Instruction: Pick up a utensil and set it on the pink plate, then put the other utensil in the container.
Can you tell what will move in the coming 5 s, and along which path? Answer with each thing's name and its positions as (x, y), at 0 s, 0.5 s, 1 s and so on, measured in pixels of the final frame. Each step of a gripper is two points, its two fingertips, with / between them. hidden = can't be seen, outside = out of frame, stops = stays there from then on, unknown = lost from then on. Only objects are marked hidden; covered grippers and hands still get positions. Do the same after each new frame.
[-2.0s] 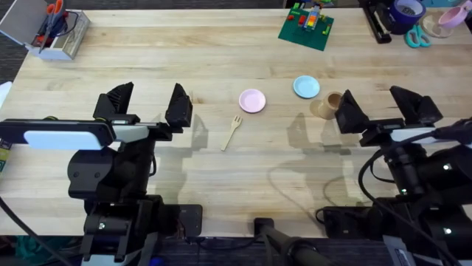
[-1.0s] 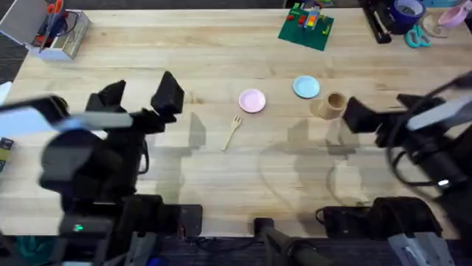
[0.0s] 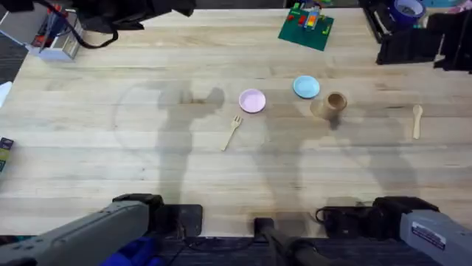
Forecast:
robot's left gripper: (142, 24)/(183, 10) (143, 23)/(185, 8) (151, 34)/(191, 19) (190, 60)/(231, 57) (198, 70)/(241, 72) (212, 108)/(248, 112) (213, 120)/(245, 125) (217, 134)/(248, 142) (218, 133)/(247, 142) (225, 135)/(232, 137) (231, 136)/(232, 136)
robot's right gripper: (384, 58)/(436, 61) (384, 53)/(436, 56) (383, 60)/(435, 64) (395, 73)/(452, 79) stops

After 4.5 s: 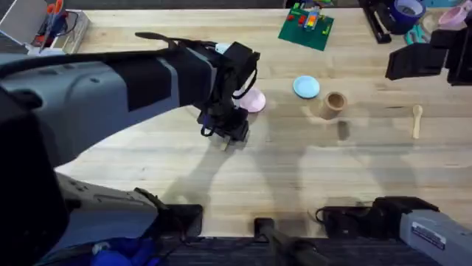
wooden fork: (232, 133) (232, 133) (232, 133) (228, 125) (222, 102) (233, 77) (254, 77) (251, 89) (251, 92) (250, 95) (250, 96)
robot's left gripper: (225, 135)/(232, 137) (231, 136)/(232, 136) (230, 137)/(230, 137) (220, 137)/(220, 137) (219, 101)/(219, 101) (233, 80)/(233, 80) (253, 78)/(253, 78) (251, 91)/(251, 91) (251, 94)/(251, 94) (249, 98)/(250, 98) (250, 98)/(250, 98)

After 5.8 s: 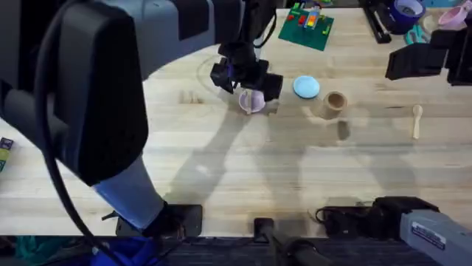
robot's left gripper: (234, 91)/(264, 97) (226, 76)/(259, 80) (209, 34)/(246, 38) (209, 27)/(246, 32) (194, 27)/(228, 20) (190, 20)/(225, 16) stops
robot's right gripper: (396, 73)/(454, 79) (396, 73)/(453, 79) (396, 73)/(454, 79) (414, 71)/outside (451, 77)/outside (423, 84)/(470, 99) (403, 98)/(442, 112) (397, 110)/(431, 126) (394, 110)/(427, 125) (402, 114)/(415, 120) (410, 116)/(411, 116)

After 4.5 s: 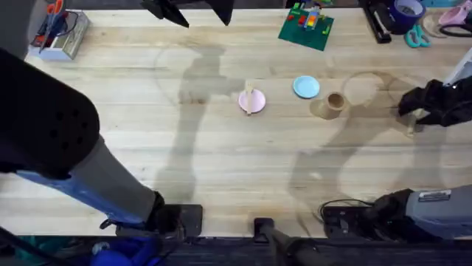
wooden spoon: (414, 119) (411, 119) (408, 118) (417, 90) (412, 70) (405, 62) (402, 53) (403, 43) (391, 33) (370, 30) (357, 37)
robot's left gripper: (189, 23)/(225, 19) (189, 23)/(225, 19) (189, 23)/(225, 19) (190, 18)/(225, 16) (222, 4)/(238, 29) (237, 19)/(237, 48) (236, 35)/(232, 66) (256, 54)/(251, 87) (275, 52)/(272, 84) (274, 56)/(272, 86) (274, 56)/(272, 86)
robot's right gripper: (402, 114)/(415, 120) (410, 116)/(411, 116) (409, 115)/(409, 115) (424, 82)/(424, 82) (419, 65)/(420, 65) (403, 56)/(404, 56) (404, 52)/(404, 52) (404, 41)/(405, 41) (391, 32)/(391, 32) (366, 31)/(366, 31) (359, 38)/(359, 38)

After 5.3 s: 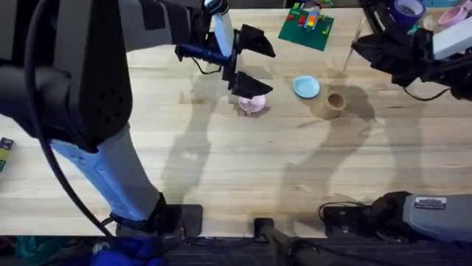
wooden spoon: (354, 42) (346, 57) (340, 68) (342, 74) (339, 82) (337, 86) (335, 90) (331, 94) (328, 99) stops
robot's right gripper: (357, 42)/(357, 42) (349, 55)/(349, 55) (343, 65)/(343, 65) (346, 69)/(346, 69) (341, 80)/(341, 80) (337, 87)/(337, 87) (336, 89)/(336, 89) (331, 101)/(341, 78) (333, 96)/(343, 74) (335, 89)/(347, 58) (337, 71)/(349, 44)

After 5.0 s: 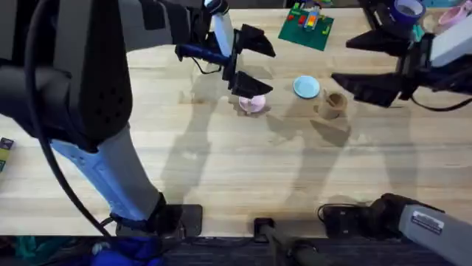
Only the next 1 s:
robot's left gripper: (275, 56)/(272, 85) (268, 44)/(270, 74) (225, 10)/(251, 23)
robot's right gripper: (337, 71)/(349, 44) (348, 55)/(368, 33) (349, 54)/(372, 37)

